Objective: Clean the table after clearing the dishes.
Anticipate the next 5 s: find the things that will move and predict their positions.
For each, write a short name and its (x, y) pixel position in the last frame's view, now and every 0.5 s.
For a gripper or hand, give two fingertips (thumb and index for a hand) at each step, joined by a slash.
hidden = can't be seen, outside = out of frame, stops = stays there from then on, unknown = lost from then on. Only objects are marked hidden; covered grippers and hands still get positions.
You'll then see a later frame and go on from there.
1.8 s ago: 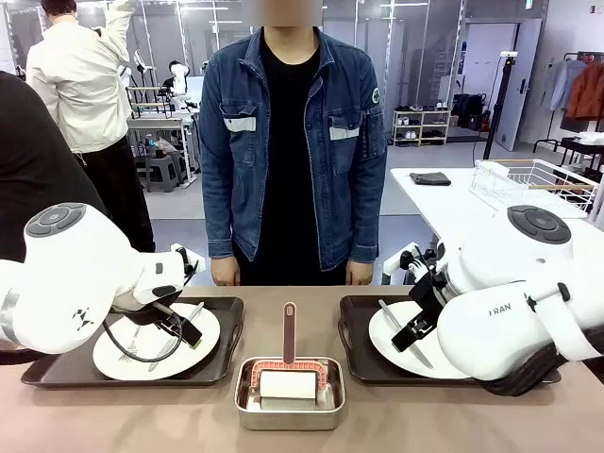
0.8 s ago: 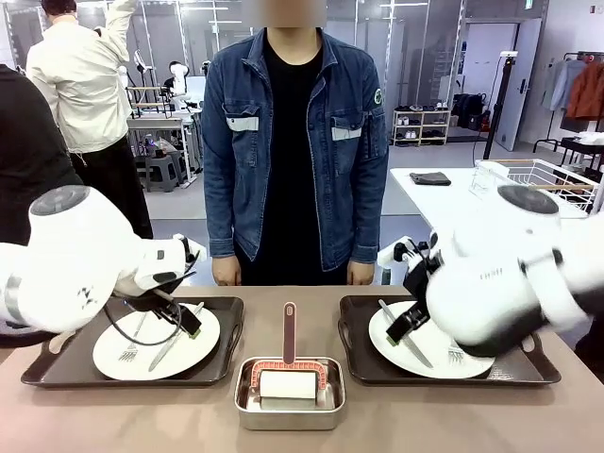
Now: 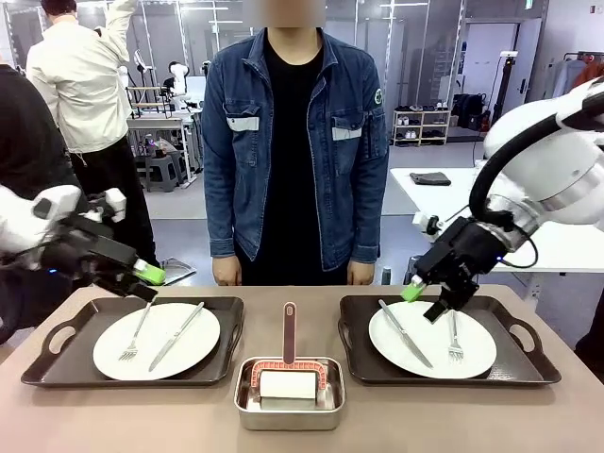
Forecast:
dark brown tray: (142, 342) (142, 342) (142, 342) (142, 342) (142, 342) (142, 342) (204, 308) (266, 274) (333, 238) (400, 213) (440, 204)
white plate: (157, 341) (157, 341) (157, 341) (157, 341) (157, 341) (157, 341) (215, 305) (273, 269) (337, 233) (398, 208) (434, 197)
silver fork: (136, 333) (136, 333) (136, 333) (136, 333) (136, 333) (136, 333) (196, 301) (257, 270) (324, 237) hidden hidden
silver knife: (176, 337) (176, 337) (176, 337) (176, 337) (176, 337) (176, 337) (229, 302) (283, 266) (341, 230) hidden hidden
hand on the left: (239, 284)/(233, 292) (240, 284)/(234, 292) (242, 284)/(236, 292) (249, 282)/(243, 291) (170, 284)/(164, 293) (59, 298)/(51, 312) (130, 278)/(125, 295) (202, 258)/(199, 278) (286, 235)/(287, 256) (393, 215)/(395, 231) (459, 208)/(457, 220)
hand on the right: (349, 283)/(355, 292) (351, 283)/(356, 292) (353, 283)/(359, 292) (366, 283)/(371, 293) (331, 289)/(337, 301) (255, 299)/(261, 316) (286, 267)/(294, 282) (317, 235)/(328, 249) (348, 204)/(361, 215) (379, 183)/(389, 191) outside
robot's left gripper: (160, 280)/(155, 296) (75, 270)/(84, 302) (25, 241)/(33, 276) (0, 228)/(7, 265) (6, 232)/(12, 269) (6, 232)/(12, 269) (6, 232)/(12, 269) (6, 232)/(12, 269) (11, 224)/(16, 258) (119, 209)/(112, 229) (244, 251)/(238, 242)
robot's right gripper: (429, 321)/(408, 300) (465, 279)/(460, 236) (550, 246)/(556, 201) (573, 257)/(577, 213) stops

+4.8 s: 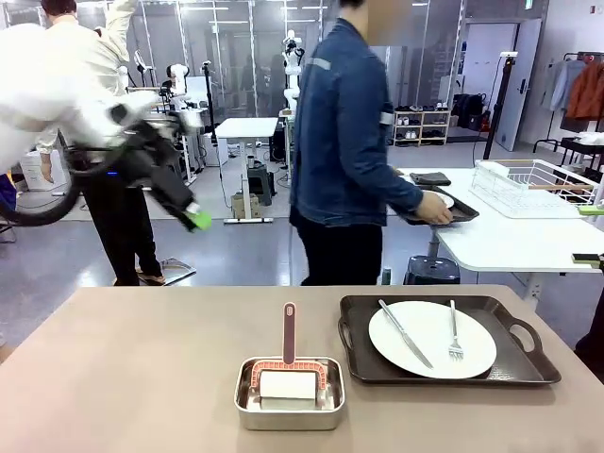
pink lint roller: (289, 363) (289, 363) (289, 363) (289, 363) (289, 363) (289, 363) (289, 363) (289, 363) (287, 356) (272, 320) (219, 276)
dark brown tray: (433, 205) (447, 202) (455, 200) stops
white plate: (426, 199) (442, 196) (454, 196) stops
silver fork: hidden hidden (449, 199) (450, 199) (450, 198) (449, 182) (453, 156) (457, 146) (457, 147) (461, 146) (484, 141)
dark grey cloth: (430, 178) (430, 178) (430, 178) (430, 178) (425, 176) (432, 157) (446, 150) (452, 153) (452, 155) (449, 154) (444, 153)
hand on the left: (448, 210)/(447, 223) (466, 206)/(464, 218) (472, 204)/(469, 217) (464, 190)/(459, 197) (452, 197)/(445, 202) (458, 180)/(451, 187) (456, 156)/(451, 165) (451, 147)/(447, 159) (449, 148)/(445, 160) (454, 147)/(451, 159) (485, 143)/(483, 154)
hand on the right: (396, 174)/(404, 181) outside outside outside outside (425, 143)/(434, 151) (434, 138)/(444, 145) (440, 140)/(450, 145) outside outside outside
robot's left gripper: (204, 224)/(195, 226) (255, 286)/(256, 270) (260, 284)/(262, 269) (266, 292)/(268, 277) (275, 300)/(281, 284) (288, 323)/(294, 310) (291, 336)/(292, 331) (294, 334)/(294, 334) (292, 334)/(292, 332) (282, 284)/(280, 283) (217, 245)/(211, 247)

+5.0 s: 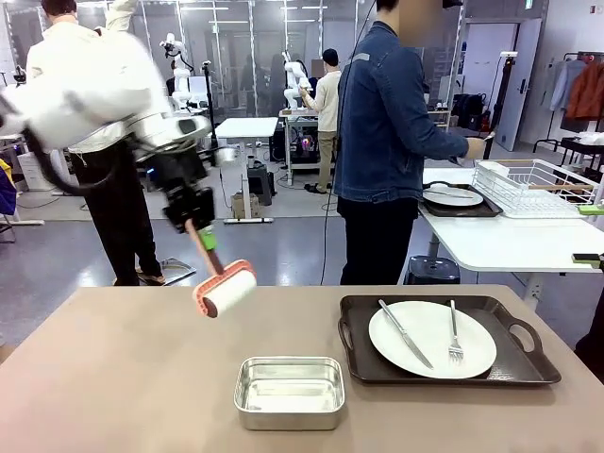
pink lint roller: (219, 276) (200, 320) (199, 328) (203, 327) (207, 326) (191, 330) (159, 331) (100, 330) (64, 324) (61, 319) (57, 313)
silver fork: (484, 141) (492, 161) hidden hidden hidden hidden hidden hidden hidden hidden hidden
silver knife: (449, 194) (449, 194) (449, 193) (448, 190) (447, 188) (447, 163) (450, 157) (447, 157) (454, 146) (468, 155) (481, 164)
dark grey cloth: (444, 153) (432, 153) hidden hidden hidden (447, 160) (450, 161) (449, 160) (433, 159) (430, 160) (426, 162)
hand on the left: (485, 143)/(483, 154) (501, 152)/(496, 164) (490, 162)/(483, 173) (472, 173)/(463, 182) (454, 184)/(444, 192) (448, 160)/(442, 171) (444, 153)/(439, 166) (441, 154)/(436, 166) (457, 148)/(452, 161) (471, 153)/(466, 165) (485, 158)/(480, 168)
robot's left gripper: (217, 245)/(211, 247) (182, 297)/(175, 302) (182, 306)/(175, 311) (192, 303)/(185, 307) (192, 303)/(186, 308) (179, 311)/(173, 316) (147, 310)/(141, 315) (82, 308)/(75, 313) (46, 301)/(38, 305) (32, 277)/(24, 282) (38, 288)/(30, 292)

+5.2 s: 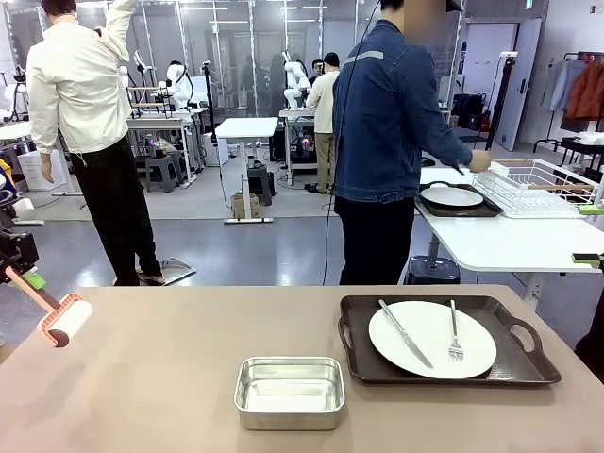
pink lint roller: (56, 311) (120, 287) (223, 275) (279, 311) (290, 321) (286, 326) (282, 346) (282, 357) (282, 362) stops
white plate: (452, 196) (449, 194) (437, 182) (443, 177) (454, 176) (457, 174) (455, 169) (507, 149) (547, 144) (551, 168) (558, 170)
dark grey cloth: (425, 162) hidden (445, 159) (455, 170) (453, 164) (457, 168) (462, 159) (446, 163) (433, 168) hidden hidden
hand on the left: (491, 160)/(485, 170) (467, 195)/(459, 206) (457, 181)/(451, 191) (450, 171)/(445, 182) (453, 170)/(447, 181) (456, 168)/(450, 180) (458, 160)/(452, 173) (510, 142)/(504, 157) (554, 133)/(550, 147) (567, 141)/(566, 153) (538, 156)/(529, 171)
robot's left gripper: (38, 287)/(30, 291) (104, 262)/(99, 263) (218, 244)/(219, 241) (286, 284)/(289, 279) (295, 296)/(296, 291) (292, 300)/(293, 295) (286, 320)/(287, 316) (287, 338)/(287, 327) (286, 335)/(287, 316) (285, 326)/(286, 305) (285, 329)/(286, 308)

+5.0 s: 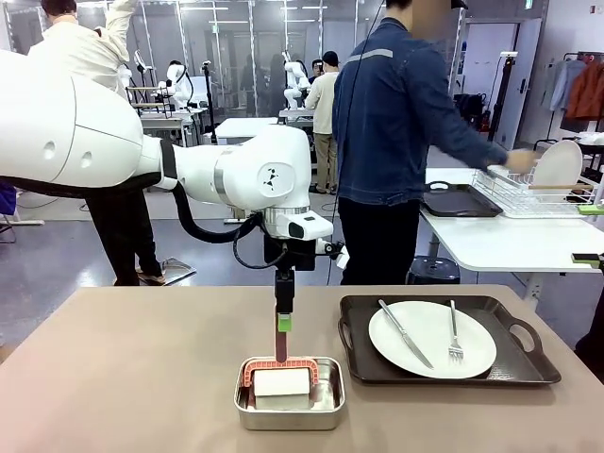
hand on the left: (538, 156)/(529, 171) (448, 205)/(439, 216) (410, 231)/(399, 236) (408, 228)/(396, 233) (411, 225)/(398, 230) (368, 232)/(359, 237) (312, 242)/(305, 248) (255, 251)/(251, 258) (261, 270)/(256, 277) (302, 283)/(298, 292) (333, 299)/(326, 322)
hand on the right: outside outside outside outside outside (390, 217)/(394, 221) (372, 230)/(376, 235) (350, 246)/(354, 253) (377, 273)/(382, 279) (490, 286)/(501, 298) (507, 302)/(519, 312)
robot's left gripper: (285, 329)/(286, 308) (290, 299)/(287, 283) (245, 215)/(233, 221) (102, 211)/(91, 234) outside outside stops

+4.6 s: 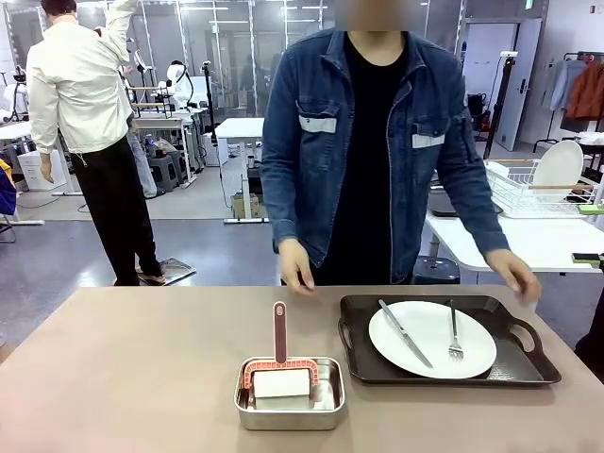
dark brown tray: (442, 340) (430, 333) (375, 290) (364, 250) (393, 219) (432, 196) (446, 194) (455, 198) stops
white plate: (432, 340) (422, 332) (369, 288) (361, 247) (397, 217) (432, 193) (444, 192) (452, 195) stops
silver fork: (454, 331) (444, 326) (388, 281) (374, 240) (400, 212) (432, 189) (443, 189) (451, 193) (453, 193) (453, 193) hidden
silver knife: (406, 334) (400, 329) (353, 289) (350, 249) (388, 220) (429, 195) (443, 194) (453, 198) (455, 198) (456, 198) hidden
hand on the left: (311, 286)/(308, 294) (338, 302)/(330, 329) (301, 272)/(293, 295) (313, 236)/(308, 262) (358, 217)/(354, 235) (423, 192)/(426, 208) (450, 192)/(452, 206) (463, 197)/(465, 209) (461, 202)/(460, 215) (415, 227)/(407, 235) outside
hand on the right: (516, 288)/(528, 302) (505, 306)/(516, 314) (434, 260)/(443, 267) (399, 216)/(406, 225) outside (412, 166)/(422, 172) outside outside outside outside outside
robot's right gripper: (572, 255)/(577, 211) (572, 255)/(577, 211) (564, 253)/(568, 209) (470, 223)/(458, 188) (362, 232)/(341, 212) (318, 261)/(298, 268) (297, 288)/(289, 308) (294, 284)/(289, 306) (292, 284)/(287, 306) (282, 285)/(278, 308) (281, 297)/(277, 316)

